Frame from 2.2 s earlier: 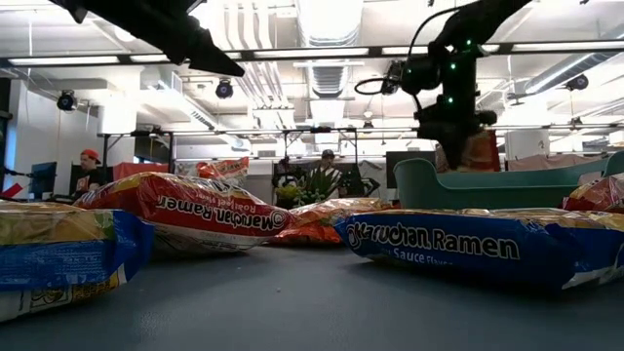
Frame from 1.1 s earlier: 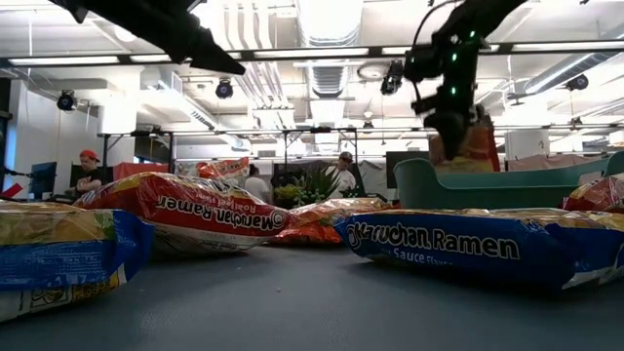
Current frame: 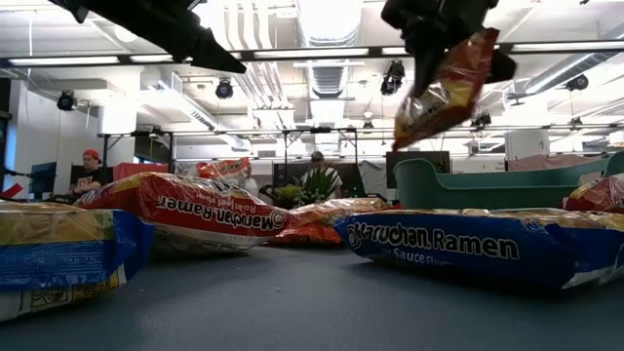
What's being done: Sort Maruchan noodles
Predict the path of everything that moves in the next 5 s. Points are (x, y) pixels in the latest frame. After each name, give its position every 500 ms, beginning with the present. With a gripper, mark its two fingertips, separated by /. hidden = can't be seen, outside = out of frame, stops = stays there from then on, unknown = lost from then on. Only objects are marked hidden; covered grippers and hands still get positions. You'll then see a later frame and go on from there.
dark red roast beef ramen packet: (446, 92) (541, 101) (543, 110) (554, 131) (558, 137) (561, 144) (563, 153) (565, 155) (565, 162) stops
robot's right gripper: (422, 100)/(438, 110) (507, 118)/(528, 119) (512, 129)/(534, 128) (525, 150)/(547, 148) (525, 157)/(548, 155) (532, 157)/(555, 155) (541, 155)/(565, 152) (544, 154)/(565, 151) (556, 153)/(590, 145) (517, 122)/(547, 121) (415, 108)/(426, 116)

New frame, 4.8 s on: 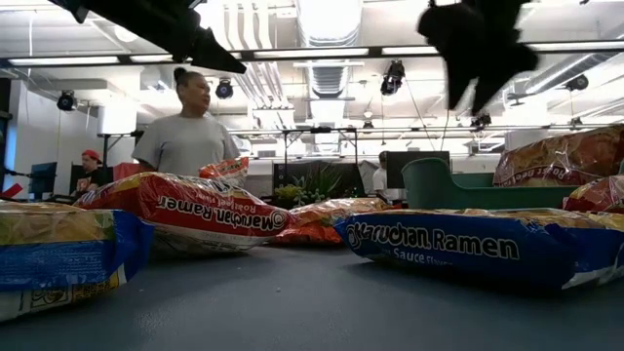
robot's left gripper: (244, 71)/(244, 71) (229, 98)/(229, 98) (224, 84)/(224, 84) (219, 115)/(219, 115) (165, 159)/(165, 159) (150, 161)/(147, 158) (171, 170)/(164, 171) (164, 218)/(155, 233) (164, 217)/(161, 224) (187, 173)/(187, 173) (196, 96)/(196, 96)
robot's right gripper: (450, 112)/(468, 117) (398, 113)/(401, 118) (390, 72)/(390, 77) (411, 39)/(410, 45) (409, 48)/(410, 51) (408, 55)/(411, 58) (407, 57)/(411, 59) (407, 56)/(410, 59) (407, 56)/(411, 59) (407, 56)/(411, 59) (391, 45)/(390, 54)

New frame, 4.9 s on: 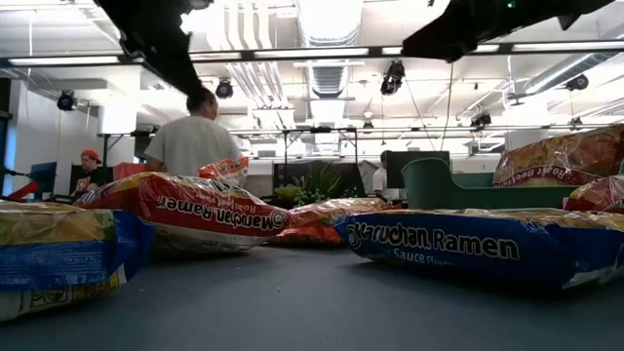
robot's left gripper: (202, 99)/(202, 99) (169, 141)/(169, 141) (155, 186)/(155, 186) (154, 192)/(154, 192) (140, 207)/(140, 207) (143, 197)/(143, 197) (120, 228)/(120, 228) (117, 241)/(117, 241) (112, 245)/(112, 245) (119, 241)/(119, 241) (124, 237)/(124, 237)
robot's right gripper: (400, 46)/(398, 54) (338, 78)/(338, 85) (247, 128)/(247, 128) (204, 164)/(204, 165) (224, 175)/(229, 183) (217, 165)/(235, 190) (212, 186)/(231, 211) (204, 199)/(226, 224) (182, 205)/(202, 232) (164, 193)/(177, 221) (166, 195)/(174, 214)

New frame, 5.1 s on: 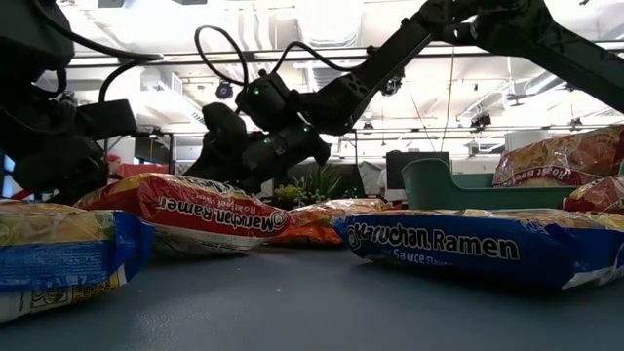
orange ramen packet: hidden hidden (141, 194) (134, 183) (131, 179) (131, 179) (133, 183) (131, 179) hidden hidden hidden
robot's left gripper: (126, 235)/(126, 235) (121, 213)/(121, 213) (128, 154)/(128, 154) (135, 152)/(135, 145) (143, 164)/(144, 155) (148, 170)/(148, 160) (151, 178)/(151, 173) (154, 164)/(154, 162) (163, 115)/(164, 113) (126, 176)/(124, 175) (113, 231)/(113, 232)
robot's right gripper: (166, 195)/(174, 213) (168, 194)/(174, 208) (166, 193)/(171, 205) (155, 185)/(158, 195) (154, 180)/(157, 190) (156, 179)/(158, 189) (158, 185)/(162, 195) (166, 179)/(171, 195) (199, 150)/(203, 167) (203, 174)/(214, 190) (189, 177)/(209, 206)

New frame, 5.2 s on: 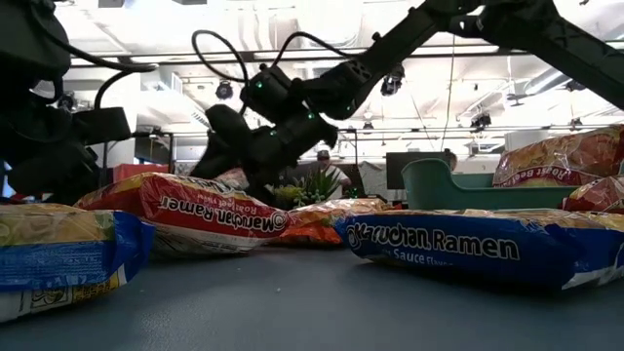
orange ramen packet: hidden hidden hidden hidden hidden (142, 186) (133, 174) (129, 169) (130, 169) (135, 155) (156, 96)
robot's left gripper: (113, 240)/(113, 243) (118, 241)/(119, 243) (123, 238)/(124, 240) (127, 235)/(128, 236) (135, 191)/(135, 189) (141, 134)/(140, 124) (142, 146)/(141, 127) (146, 171)/(144, 157) (149, 184)/(148, 179) (154, 162)/(154, 158) (157, 86)/(160, 83)
robot's right gripper: (182, 187)/(204, 219) (159, 182)/(178, 218) (155, 190)/(173, 224) (163, 201)/(170, 215) (166, 193)/(171, 204) (170, 187)/(174, 195) (165, 181)/(169, 183) (164, 181)/(168, 182) (164, 181)/(169, 183) (180, 163)/(189, 172) (231, 108)/(235, 124)

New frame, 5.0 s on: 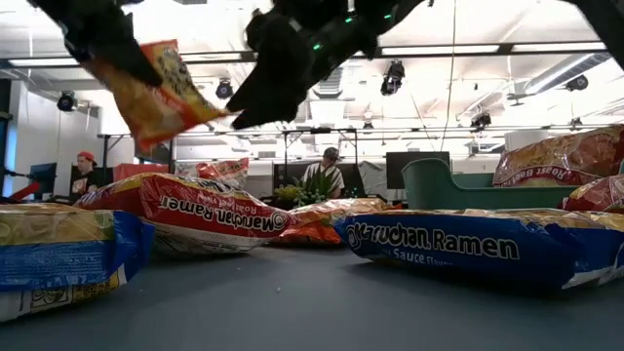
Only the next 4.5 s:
orange ramen packet: (156, 96) (171, 111) (184, 131) (190, 158) (195, 171) (196, 177) stops
robot's left gripper: (157, 86)/(160, 83) (164, 90)/(173, 90) (189, 128)/(197, 128) (193, 167)/(200, 169) (200, 171)/(210, 173) (209, 169)/(221, 170) (208, 135)/(219, 133) (224, 101)/(230, 93) (231, 112)/(229, 105) (244, 86)/(236, 84)
robot's right gripper: (231, 108)/(235, 124) (287, 79)/(285, 100) (301, 100)/(300, 118) (302, 103)/(300, 119) (302, 104)/(300, 119) (301, 104)/(300, 119) (299, 100)/(301, 119) (301, 104)/(305, 125) (321, 103)/(322, 122) (317, 71)/(320, 89)

